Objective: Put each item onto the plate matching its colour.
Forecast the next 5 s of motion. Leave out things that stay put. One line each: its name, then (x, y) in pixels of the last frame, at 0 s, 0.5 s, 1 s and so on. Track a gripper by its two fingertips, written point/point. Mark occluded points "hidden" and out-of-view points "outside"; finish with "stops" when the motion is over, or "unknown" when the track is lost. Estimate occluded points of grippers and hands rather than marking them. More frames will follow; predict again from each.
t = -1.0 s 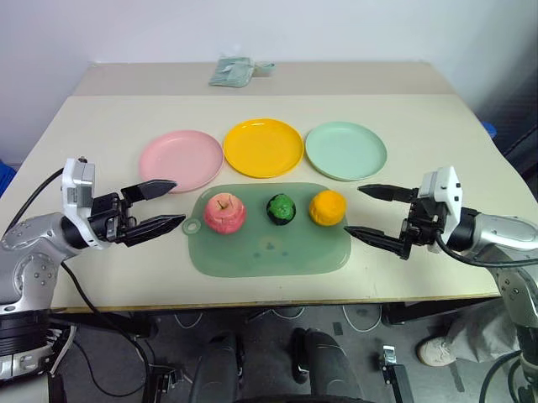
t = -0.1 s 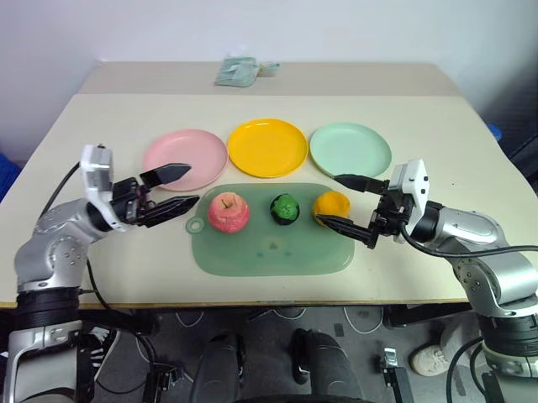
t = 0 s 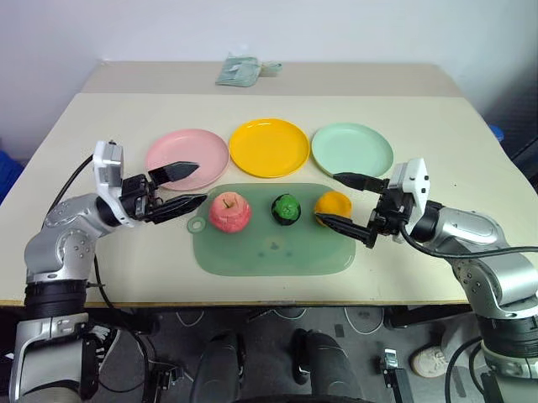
pink-red apple: (229, 212) (230, 214) (225, 199) (208, 156) (181, 139) (183, 140) (187, 134) stops
green and black mangosteen: (285, 209) (285, 209) (285, 209) (285, 209) (287, 209) (287, 209) (281, 209) (281, 209) (281, 209) (279, 203) (277, 195)
left gripper: (200, 165)/(208, 196) (224, 183)/(233, 215) (227, 177)/(240, 207) (200, 139)/(225, 160) (171, 123)/(197, 130) (168, 113)/(201, 126) (198, 152)/(208, 181) (193, 181)/(198, 214) (196, 187)/(200, 221) stops
right gripper: (332, 175)/(314, 214) (320, 186)/(304, 228) (324, 176)/(304, 219) (335, 160)/(309, 201) (334, 142)/(304, 175) (333, 144)/(305, 178) (314, 156)/(289, 192) (300, 177)/(282, 210) (290, 191)/(272, 221) (285, 188)/(269, 214) (280, 184)/(266, 204)

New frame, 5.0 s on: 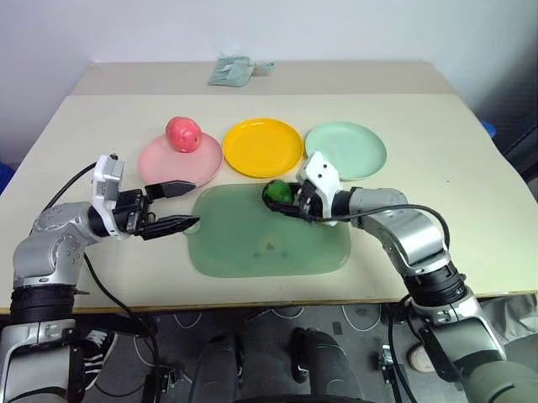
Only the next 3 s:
green and black mangosteen: (277, 195) (339, 136) (354, 160) stops
yellow-orange citrus fruit: hidden (325, 206) (330, 207) (312, 189) (280, 146) (269, 144) (274, 156)
left gripper: (196, 185)/(200, 218) (208, 155)/(224, 181) (204, 175)/(214, 203) (205, 186)/(212, 212) (191, 174)/(207, 194) (185, 174)/(202, 194) (185, 182)/(194, 207)
right gripper: (280, 184)/(266, 204) (343, 126)/(326, 144) (341, 139)/(315, 163) (322, 171)/(301, 194) (289, 134)/(267, 153) (289, 140)/(267, 162) (323, 166)/(303, 198)

